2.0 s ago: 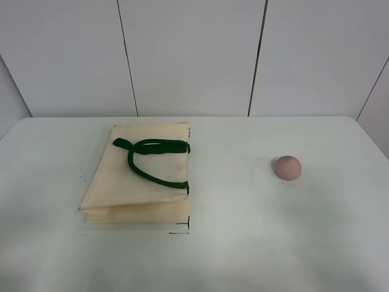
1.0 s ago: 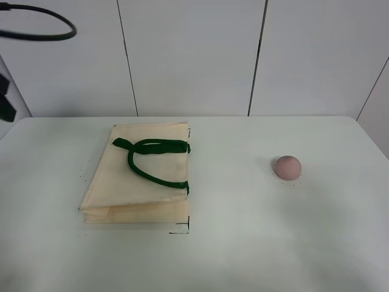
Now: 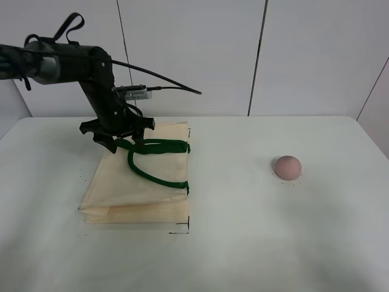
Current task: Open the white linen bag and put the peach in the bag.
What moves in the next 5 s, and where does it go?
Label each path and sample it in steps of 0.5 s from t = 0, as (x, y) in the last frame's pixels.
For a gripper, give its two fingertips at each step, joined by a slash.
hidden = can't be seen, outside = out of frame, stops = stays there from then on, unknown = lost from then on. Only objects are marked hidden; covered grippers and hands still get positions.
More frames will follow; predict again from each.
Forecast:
white linen bag with green handles: (142, 175) (142, 175) (142, 174) (142, 174) (140, 170) (134, 155) (137, 149) (143, 151) (146, 153) stops
left gripper: (114, 153)/(140, 150) (122, 165)/(148, 163) (125, 167)/(146, 167) (127, 154)/(136, 154) (125, 100)/(129, 100) (109, 52)/(113, 52) (104, 34)/(108, 35) (108, 42)/(112, 42) (111, 48)/(115, 49) stops
right gripper: outside outside outside outside outside outside (348, 163)/(388, 167) (316, 161)/(355, 163) (282, 165)/(318, 163) (273, 172)/(302, 171) (284, 162)/(289, 165)

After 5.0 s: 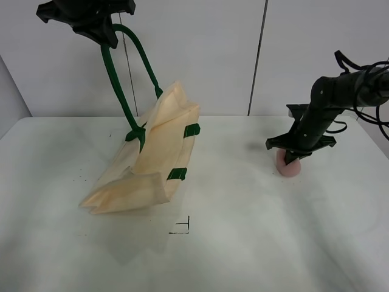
white linen bag with green handles: (146, 153) (145, 151) (140, 149) (139, 148) (139, 148) (140, 151) stops
pink peach: (288, 163) (240, 86) (167, 121) (157, 130) (148, 137) (131, 158) stops
left gripper: (111, 47)/(115, 48) (107, 42)/(112, 43) (104, 37)/(109, 38) stops
right gripper: (284, 161)/(288, 165) (235, 83)/(238, 90) (160, 114)/(165, 126) (148, 124)/(155, 136) (143, 131)/(151, 138) (134, 149)/(149, 150) (163, 146)/(186, 137) (228, 130)/(263, 125) (288, 125)/(325, 126) (323, 139)/(373, 140) outside

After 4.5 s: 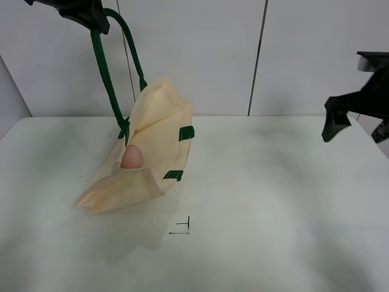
white linen bag with green handles: (142, 152) (143, 153) (143, 154) (147, 168) (146, 174) stops
left gripper: (101, 33)/(106, 34) (103, 35)/(108, 37) (105, 38)/(110, 39) (134, 80)/(139, 81) (140, 118)/(150, 119) (112, 119)/(139, 122) (68, 122)/(97, 121) (28, 144)/(61, 142) (0, 173)/(35, 171) outside outside

